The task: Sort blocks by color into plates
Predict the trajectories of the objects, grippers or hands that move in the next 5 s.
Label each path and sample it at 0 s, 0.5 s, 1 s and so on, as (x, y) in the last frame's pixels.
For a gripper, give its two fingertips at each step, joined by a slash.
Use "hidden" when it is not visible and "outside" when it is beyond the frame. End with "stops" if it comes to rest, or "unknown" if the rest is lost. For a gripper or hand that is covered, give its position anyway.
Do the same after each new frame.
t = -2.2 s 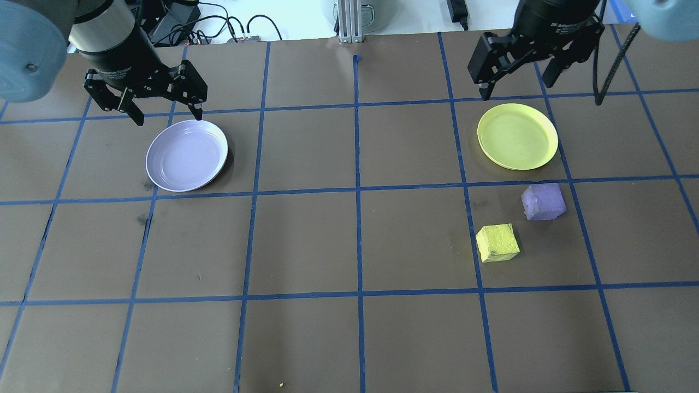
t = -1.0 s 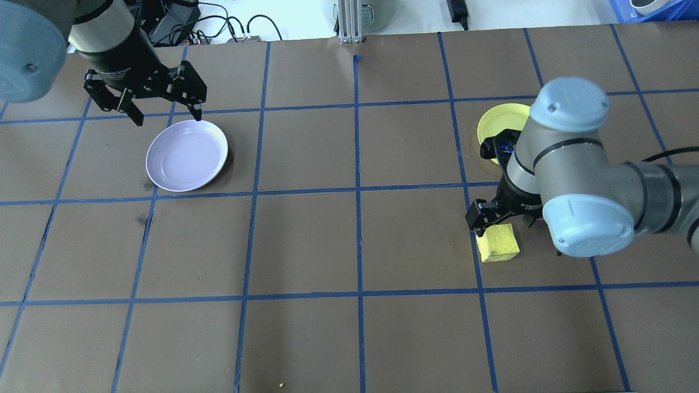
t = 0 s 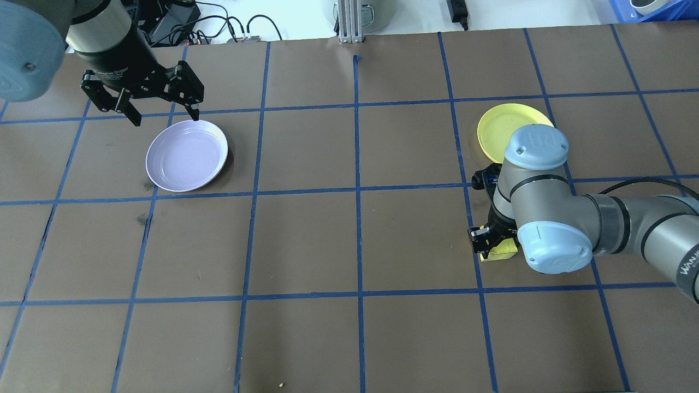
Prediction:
yellow block: (497, 242) (502, 193) (513, 139) (523, 122) (523, 123) (523, 123) (523, 123) hidden hidden (523, 123) (523, 123)
purple block: hidden hidden (543, 202) (543, 202) (543, 202) (543, 202) (539, 201) (513, 199) (399, 210) (320, 220) (315, 223)
right gripper: (484, 257)/(518, 245) (490, 205)/(523, 194) (503, 151)/(534, 140) (514, 131)/(550, 123) (516, 148)/(558, 143) (521, 190)/(563, 184) (523, 204)/(559, 197) (501, 202)/(533, 195) (385, 212)/(417, 206) (300, 221)/(339, 215) (295, 212)/(342, 207)

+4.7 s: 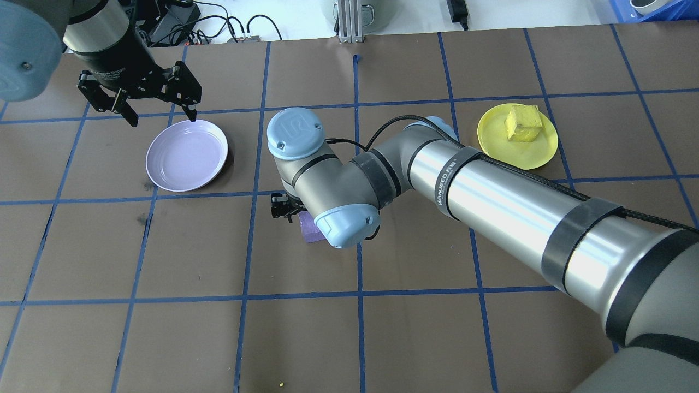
purple block: (315, 223) (315, 223) (315, 223) (315, 223) (315, 223) (315, 223) (314, 223) (305, 215) (266, 176) (209, 146) (171, 139)
left gripper: (134, 124)/(193, 120) (140, 129)/(198, 123) (192, 161)/(247, 148) (252, 210)/(302, 195) (271, 219)/(318, 204) (285, 227)/(329, 214) (291, 228)/(330, 215) (288, 217)/(318, 209) (248, 175)/(279, 172) (189, 143)/(221, 144) (152, 136)/(183, 138)
right gripper: (291, 222)/(336, 216) (302, 202)/(350, 198) (388, 157)/(440, 157) (454, 138)/(511, 140) (458, 136)/(516, 138) (461, 138)/(522, 140) (462, 140)/(523, 142) (462, 141)/(523, 143) (460, 145)/(522, 147) stops

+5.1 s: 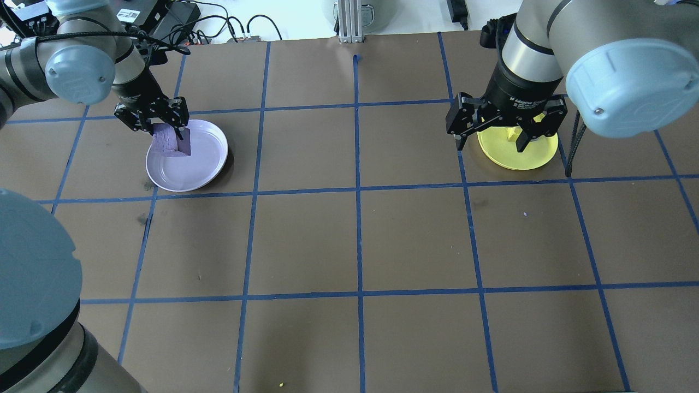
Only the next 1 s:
purple block: (171, 140) (185, 133) (183, 138)
left gripper: (152, 136)/(182, 139) (146, 135)/(189, 130) (129, 110)/(179, 106)

